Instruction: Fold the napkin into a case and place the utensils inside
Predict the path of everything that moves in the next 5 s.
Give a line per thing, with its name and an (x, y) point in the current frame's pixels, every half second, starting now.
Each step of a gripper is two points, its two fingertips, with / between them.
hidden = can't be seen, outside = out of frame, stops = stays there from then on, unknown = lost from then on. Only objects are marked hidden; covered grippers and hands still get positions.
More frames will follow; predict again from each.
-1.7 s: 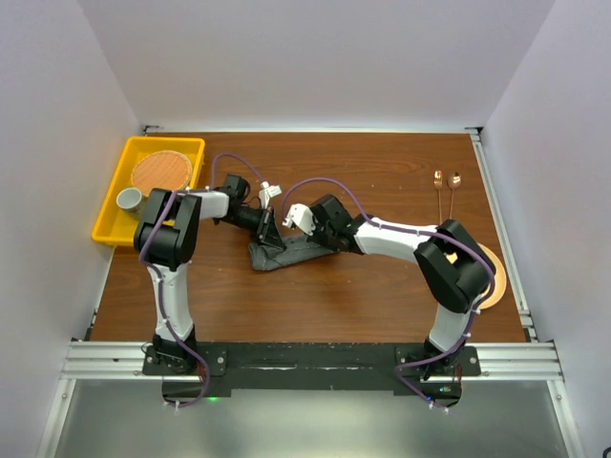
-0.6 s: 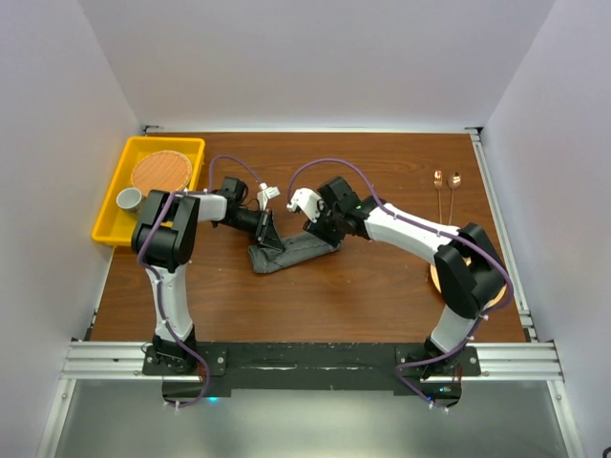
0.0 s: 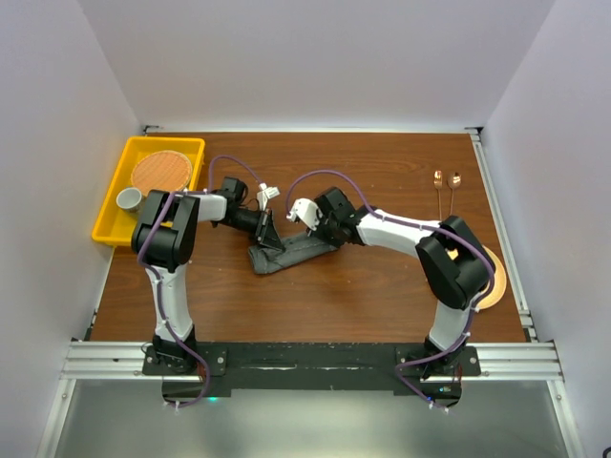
robot's left gripper: (284, 249)/(284, 249) (284, 249)/(284, 249) (284, 249)/(284, 249) (284, 249)/(284, 249) (284, 249)/(284, 249) (284, 250)/(284, 250) (284, 250)/(284, 250) (280, 244)/(283, 245) (279, 235)/(279, 235) (278, 258)/(278, 258) (272, 253)/(273, 252)
robot's right gripper: (330, 239)/(332, 234) (323, 234)/(330, 221) (324, 231)/(329, 223) (328, 233)/(328, 233) (326, 242)/(326, 242) (322, 225)/(327, 220) (310, 239)/(313, 237) (311, 245)/(314, 243) stops

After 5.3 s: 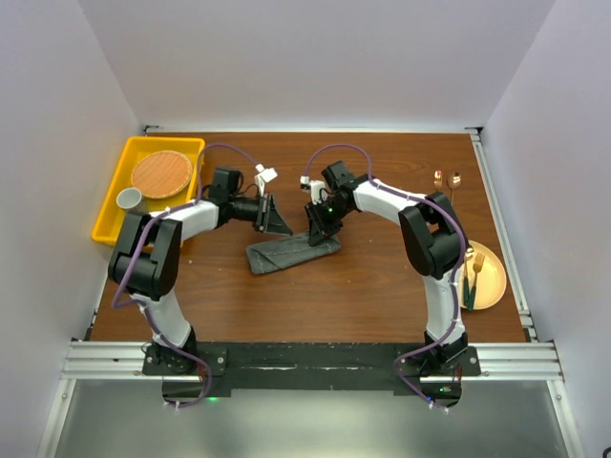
robot's left gripper: (292, 232)/(292, 232) (278, 238)/(282, 238) (275, 222)/(283, 231) (287, 237)/(291, 242) (287, 244)/(290, 248) (286, 245)/(291, 250) (274, 244)/(280, 249) (285, 248)/(290, 251) (288, 250)/(288, 250) (285, 244)/(285, 244) (282, 239)/(282, 239)
robot's right gripper: (311, 244)/(315, 243) (311, 244)/(315, 243) (312, 244)/(315, 243) (312, 244)/(315, 243) (312, 244)/(315, 243) (311, 244)/(315, 242) (313, 243)/(314, 243) (314, 243)/(315, 243) (313, 243)/(315, 243) (308, 239)/(315, 238) (320, 201)/(331, 199)

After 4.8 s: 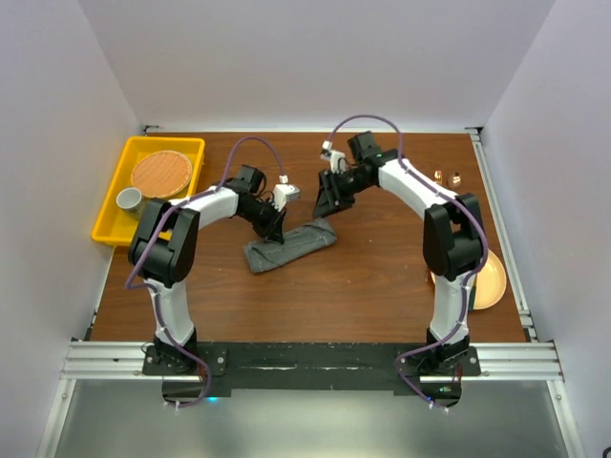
dark gray cloth napkin: (290, 246) (292, 244) (293, 243) (294, 244) (295, 244) (295, 243) (295, 242) (295, 241) (297, 248) (298, 258) (295, 260)
robot's left gripper: (283, 241)/(283, 241) (286, 237)/(286, 237) (288, 238)/(288, 238) (285, 242)/(285, 242) (290, 239)/(290, 239) (289, 240)/(289, 240) (290, 239)/(290, 239) (271, 204)/(278, 219) (245, 206)/(255, 216) (263, 231)/(266, 233) (271, 255)/(271, 256)
robot's right gripper: (313, 216)/(321, 216) (320, 198)/(332, 186) (314, 226)/(317, 206) (307, 236)/(307, 215) (312, 238)/(311, 218) (306, 245)/(304, 226) (307, 248)/(307, 240) (311, 230)/(311, 229) (312, 251)/(312, 250) (309, 260)/(309, 259) (309, 261)/(308, 259)

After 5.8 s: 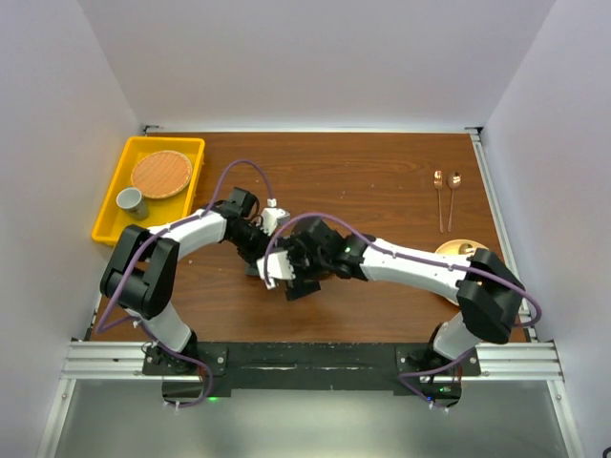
dark gray cloth napkin: (292, 260) (291, 261) (290, 262) (290, 262) (291, 254) (292, 252) (287, 252) stops
robot's left gripper: (266, 266)/(266, 266) (265, 262)/(265, 263) (260, 253)/(261, 254) (262, 263)/(263, 264) (265, 234)/(271, 239) (257, 238)/(260, 240) (265, 233)/(268, 235) (265, 210)/(278, 218) (240, 132)/(264, 146) (248, 152)/(265, 160) (250, 158)/(267, 165)
robot's right gripper: (295, 284)/(286, 250) (320, 255)/(322, 244) (325, 273)/(326, 266) (322, 279)/(323, 272) (313, 275)/(316, 259) (323, 272)/(325, 257) (309, 295)/(311, 276) (299, 247)/(313, 225) (392, 156)/(419, 148) (435, 186)/(450, 184) (434, 192)/(445, 191)

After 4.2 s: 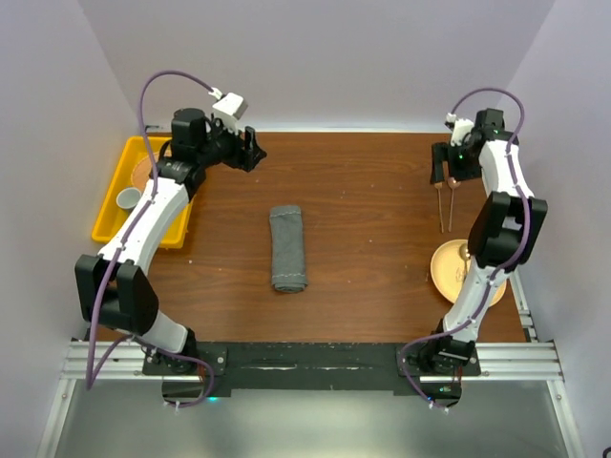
copper fork: (439, 198) (439, 198) (439, 198) (426, 189) (359, 183) (286, 196) (279, 201) (278, 205) (277, 212) (279, 216) (280, 221)
robot's left gripper: (246, 143)/(265, 153) (249, 158)/(266, 165) (249, 159)/(266, 165) (239, 168)/(256, 172) (226, 191)/(246, 192) (232, 225)/(244, 222) (234, 221)/(245, 218) (234, 220)/(245, 217) (233, 220)/(244, 217) stops
robot's right gripper: (430, 182)/(454, 180) (434, 189)/(447, 188) (433, 194)/(442, 193) (432, 194)/(432, 194) (363, 156)/(363, 156) (285, 186)/(285, 186) (278, 192)/(278, 192) (275, 189)/(275, 189) (276, 205)/(276, 205) (278, 214)/(278, 214) (279, 221)/(279, 221)

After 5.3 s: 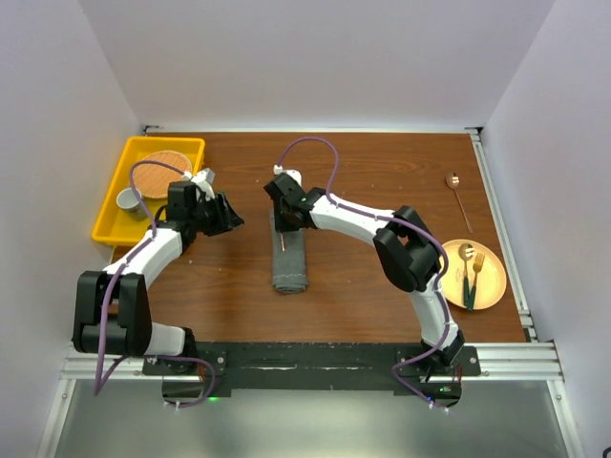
copper spoon: (458, 198) (458, 198) (458, 198) hidden (458, 198) (454, 194) (449, 189) (413, 150) (326, 170) (291, 194) (285, 200)
robot's left gripper: (231, 224)/(242, 222) (230, 224)/(241, 222) (229, 224)/(240, 222) (230, 209)/(243, 208) (233, 208)/(245, 208) (234, 209)/(246, 208) (234, 210)/(246, 209) (233, 209)/(245, 207) (231, 212)/(243, 211) (229, 217)/(241, 215) (228, 217)/(241, 216)
robot's right gripper: (281, 228)/(281, 228) (278, 233)/(285, 233) (271, 201)/(291, 198) (420, 158)/(442, 152) (449, 193)/(462, 188) (454, 199)/(465, 196) (457, 195)/(457, 195) (412, 147)/(412, 147) (322, 161)/(322, 161) (289, 191)/(289, 191) (284, 193)/(284, 193)

